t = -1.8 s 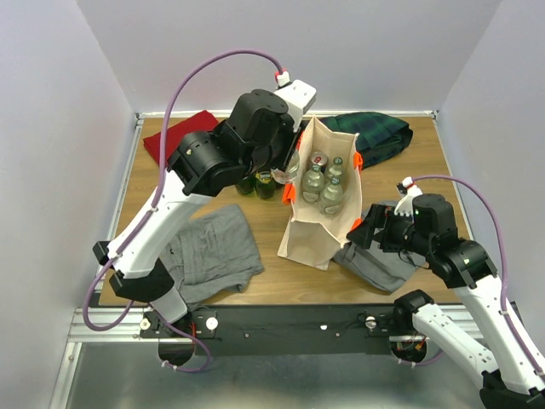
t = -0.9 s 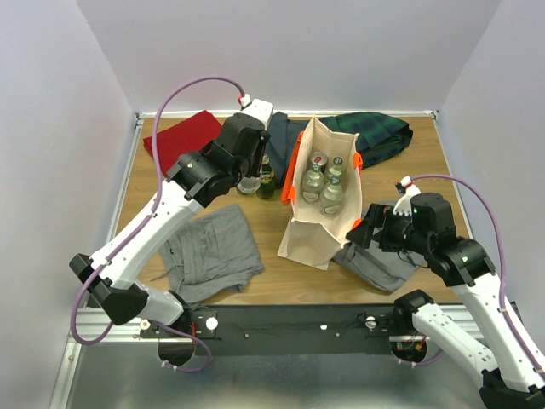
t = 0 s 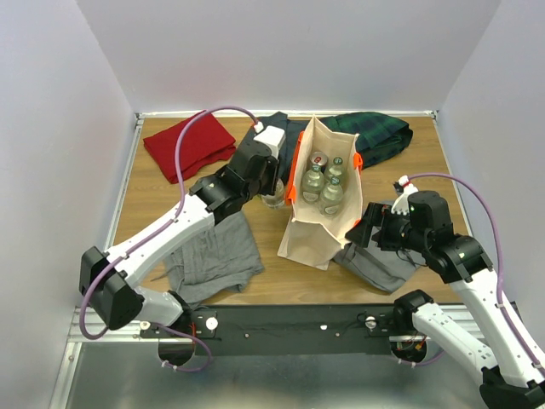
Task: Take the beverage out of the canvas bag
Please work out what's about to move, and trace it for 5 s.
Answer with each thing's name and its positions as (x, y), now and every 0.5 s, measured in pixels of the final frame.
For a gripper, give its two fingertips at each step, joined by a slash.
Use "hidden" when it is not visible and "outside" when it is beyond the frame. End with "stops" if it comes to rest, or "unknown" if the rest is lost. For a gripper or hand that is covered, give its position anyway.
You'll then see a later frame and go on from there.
clear glass bottle: (273, 191) (280, 193) (283, 192) stops
robot's left gripper: (269, 174)/(277, 177) (279, 178)/(287, 182) (285, 180)/(293, 184) (286, 175)/(294, 179) (285, 174)/(293, 177) (281, 169)/(295, 175) (278, 163)/(294, 169) (272, 160)/(290, 166) (265, 147)/(294, 155) (266, 125)/(299, 135) (283, 126)/(314, 137)

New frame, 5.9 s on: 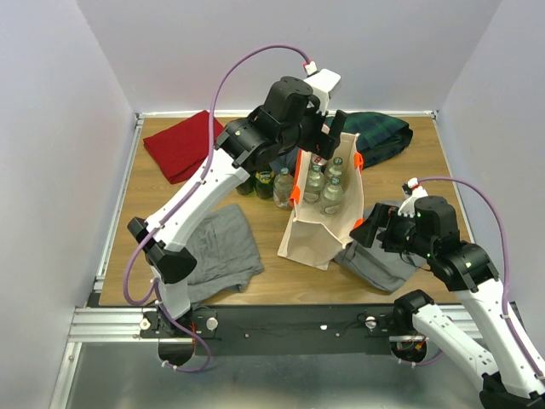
robot's left gripper: (309, 125)/(338, 141) (318, 123)/(347, 141) (334, 134)/(362, 154) (332, 144)/(358, 164) (322, 159)/(347, 178) (321, 168)/(345, 188) (328, 175)/(350, 192) (330, 178)/(350, 194) (327, 176)/(348, 191) (327, 175)/(346, 189) (331, 177)/(347, 189)
robot's right gripper: (352, 232)/(377, 235) (352, 232)/(377, 235) (353, 232)/(378, 235) (354, 232)/(379, 235) (357, 230)/(382, 234) (363, 226)/(389, 232) stops

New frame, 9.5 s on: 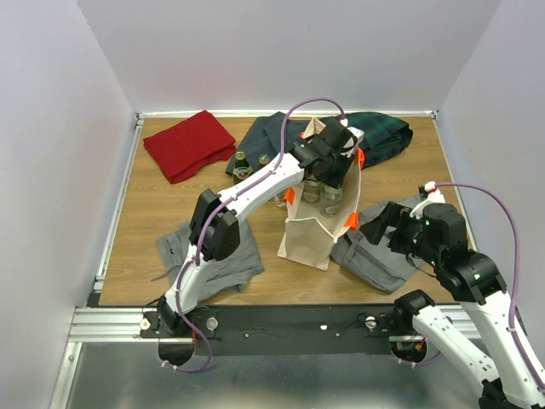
clear glass bottle: (331, 197) (331, 197) (331, 197) (331, 197) (329, 198) (325, 200) (324, 197) (323, 193) (323, 191) (322, 183) (321, 180)
robot's left gripper: (332, 181)/(340, 186) (333, 180)/(340, 184) (331, 180)/(340, 185) (332, 181)/(340, 185) (331, 181)/(338, 185) (326, 186)/(333, 191) (325, 183)/(332, 188) (328, 173)/(335, 178) (327, 173)/(334, 179) (325, 165)/(332, 170) (323, 160)/(331, 166)

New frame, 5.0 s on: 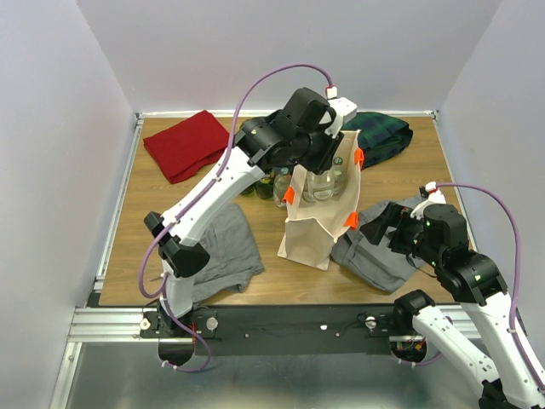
clear glass bottle: (321, 180) (316, 173) (307, 163) (297, 154) (280, 157) (264, 171) (259, 188) (262, 197) (269, 204) (274, 209) (277, 210)
robot's left gripper: (323, 160)/(331, 166) (317, 149)/(325, 155) (307, 137)/(316, 143) (296, 129)/(306, 134) (281, 123)/(291, 128) (247, 144)/(258, 147) (253, 167)/(262, 170) (260, 174)/(269, 176) (265, 189)/(273, 193) (270, 187)/(279, 190) (276, 192)/(283, 195)

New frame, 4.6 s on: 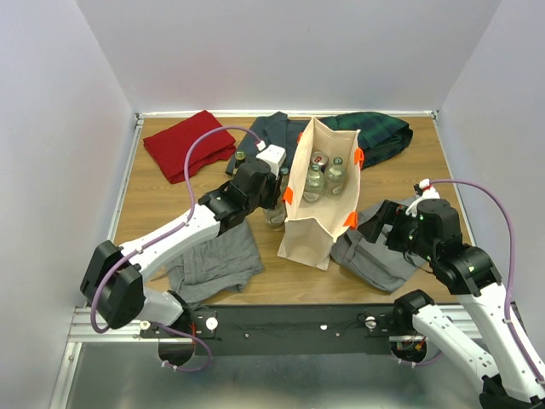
robot's left gripper: (271, 188)/(280, 192) (276, 192)/(284, 195) (278, 191)/(286, 195) (279, 191)/(287, 194) (282, 180)/(295, 185) (275, 168)/(300, 176) (271, 154)/(300, 162) (275, 141)/(306, 151) (299, 137)/(329, 151) (316, 146)/(343, 163) (319, 158)/(344, 175)
robot's right gripper: (360, 226)/(386, 233) (360, 226)/(386, 233) (360, 226)/(386, 233) (360, 226)/(386, 233) (360, 227)/(386, 233) (361, 226)/(387, 233) (362, 226)/(388, 233) (362, 224)/(391, 231) (380, 218)/(408, 225) (379, 217)/(407, 224) (383, 217)/(412, 224)

